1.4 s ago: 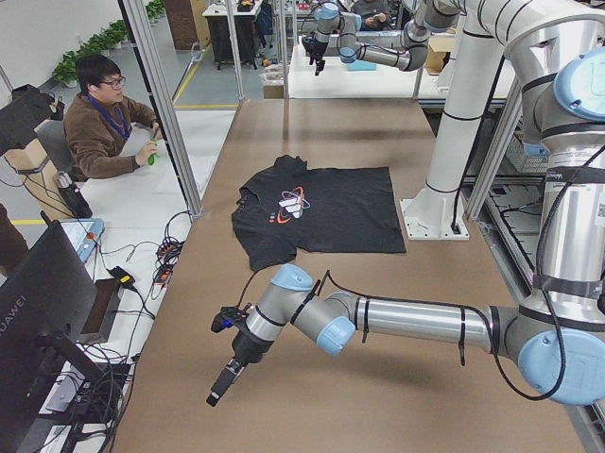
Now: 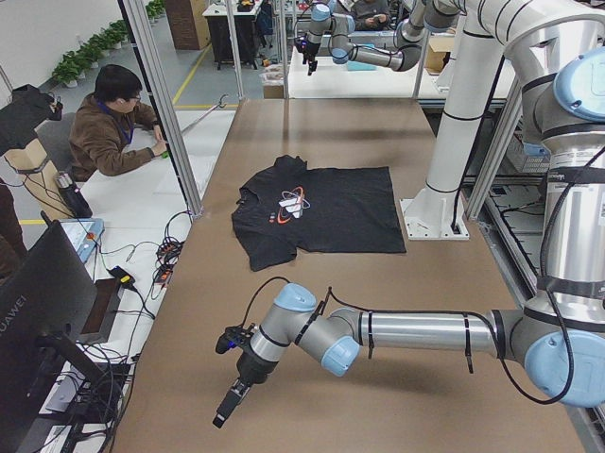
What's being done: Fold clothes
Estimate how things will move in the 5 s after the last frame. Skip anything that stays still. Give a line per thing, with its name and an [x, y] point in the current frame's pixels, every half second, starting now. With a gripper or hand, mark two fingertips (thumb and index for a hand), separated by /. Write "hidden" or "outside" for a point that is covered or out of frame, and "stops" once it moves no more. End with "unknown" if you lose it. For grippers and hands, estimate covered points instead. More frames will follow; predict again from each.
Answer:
left gripper: [216, 426]/[217, 422] [214, 401]/[215, 398] [212, 377]/[213, 374] [213, 339]/[215, 336] [217, 294]/[218, 291] [220, 258]/[222, 255] [222, 256]/[224, 253] stops
right gripper: [308, 76]/[312, 74] [303, 77]/[307, 76] [299, 79]/[302, 78] [292, 88]/[294, 86] [283, 101]/[286, 99] [277, 114]/[279, 113] [277, 130]/[279, 129] [280, 141]/[282, 140] [282, 150]/[285, 149] [284, 154]/[287, 153] [286, 158]/[289, 157]
hand on the left: [163, 142]/[167, 145] [163, 142]/[167, 146] [163, 142]/[167, 146] [148, 138]/[153, 142] [124, 130]/[131, 135] [101, 126]/[108, 133] [80, 139]/[84, 144] [76, 140]/[81, 145] [76, 142]/[81, 147] [81, 144]/[87, 149] [86, 147]/[93, 151]
hand on the right: [157, 135]/[162, 141] [157, 135]/[162, 141] [157, 135]/[162, 141] [143, 134]/[146, 142] [120, 134]/[119, 142] [99, 133]/[97, 141] [84, 131]/[89, 140] [81, 135]/[84, 143] [80, 138]/[82, 145] [83, 141]/[86, 147] [86, 144]/[90, 149]

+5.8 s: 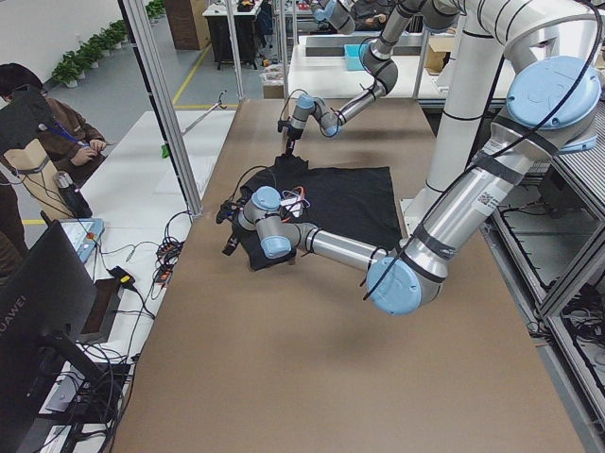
right gripper: [287, 157]/[289, 157] [282, 163]/[284, 163] [277, 170]/[279, 170] [272, 175]/[275, 175] [274, 174]/[279, 173] [275, 174]/[284, 171] [277, 173]/[289, 169] [292, 178]/[304, 175] [297, 182]/[308, 179] stops

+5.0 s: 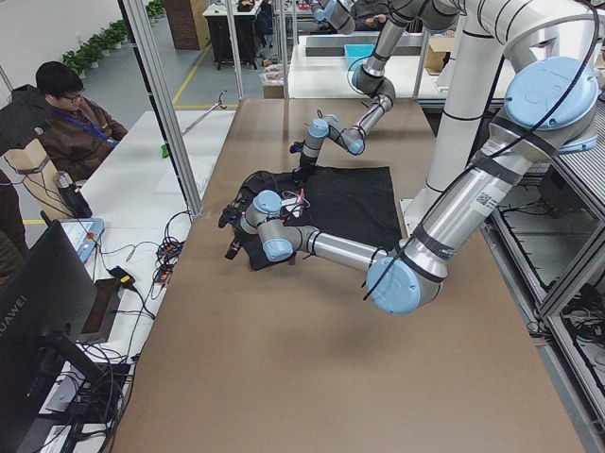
left gripper: [228, 259]/[230, 256] [228, 259]/[230, 256] [228, 259]/[230, 256] [228, 258]/[230, 255] [228, 258]/[230, 255] [228, 259]/[230, 256] [231, 259]/[233, 255] [238, 259]/[239, 253] [244, 264]/[245, 258] [250, 270]/[251, 263] [255, 273]/[255, 266]
right gripper: [296, 185]/[304, 182] [298, 186]/[303, 184] [298, 185]/[301, 184] [298, 181]/[301, 181] [302, 175]/[306, 175] [301, 176]/[308, 175] [295, 172]/[305, 169] [288, 165]/[301, 160] [287, 164]/[300, 158] stops

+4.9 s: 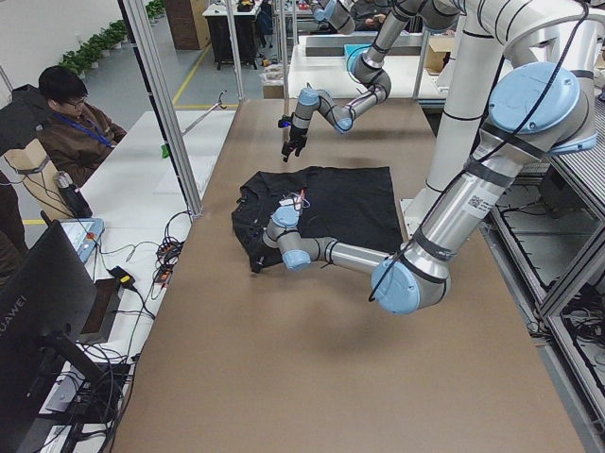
left gripper: [255, 274]/[255, 266] [256, 270]/[256, 265] [257, 264]/[257, 261] [261, 240]/[262, 237] [269, 227]/[269, 224] [276, 215]/[277, 212] [276, 210]/[277, 208] [275, 210]/[276, 207] [275, 211]/[276, 206] [275, 213]/[276, 206] [280, 219]/[281, 211]
right gripper: [285, 161]/[297, 156] [285, 158]/[295, 152] [284, 155]/[293, 149] [285, 145]/[288, 143] [285, 145]/[288, 143] [285, 145]/[287, 143] [284, 146]/[287, 143] [284, 146]/[287, 143] [284, 145]/[287, 143] [284, 145]/[287, 142] [292, 141]/[295, 138]

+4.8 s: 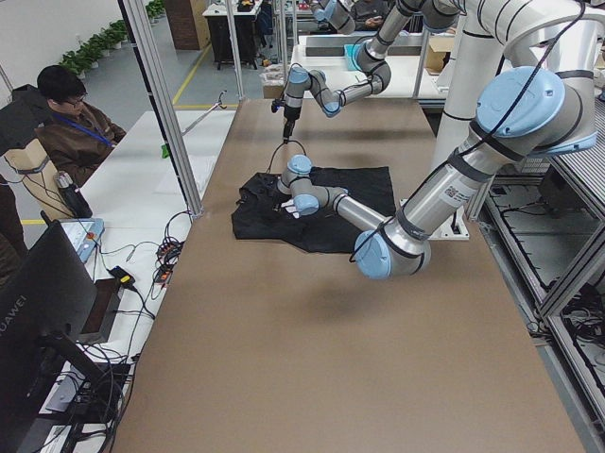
left gripper: [275, 213]/[276, 206] [287, 226]/[287, 218] [301, 236]/[300, 227] [321, 240]/[319, 231] [333, 242]/[331, 234] [337, 242]/[335, 233] [340, 242]/[338, 233] stops
right gripper: [285, 144]/[287, 142] [302, 137]/[304, 134] [318, 131]/[320, 128] [335, 129]/[336, 126] [349, 133]/[350, 130] [360, 146]/[361, 141] [372, 158]/[373, 153] [376, 163]/[377, 158] [380, 168]/[381, 162] [384, 173]/[384, 166] [385, 173]/[385, 167]

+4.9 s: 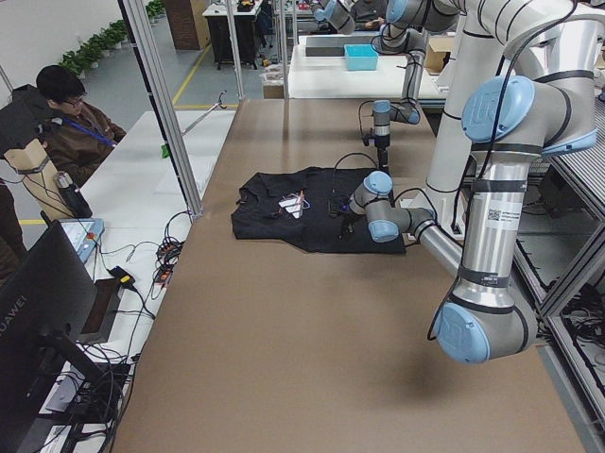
left gripper: [340, 239]/[338, 230] [341, 239]/[339, 230] [347, 235]/[345, 226] [366, 235]/[364, 227] [386, 237]/[383, 229] [401, 242]/[396, 235] [405, 247]/[400, 241] [405, 252]/[400, 246] [405, 256]/[400, 251] [403, 250]/[400, 246] [401, 242]/[400, 239]
right gripper: [385, 174]/[385, 167] [385, 171]/[386, 169] [385, 167]/[386, 165] [384, 165]/[386, 163] stops

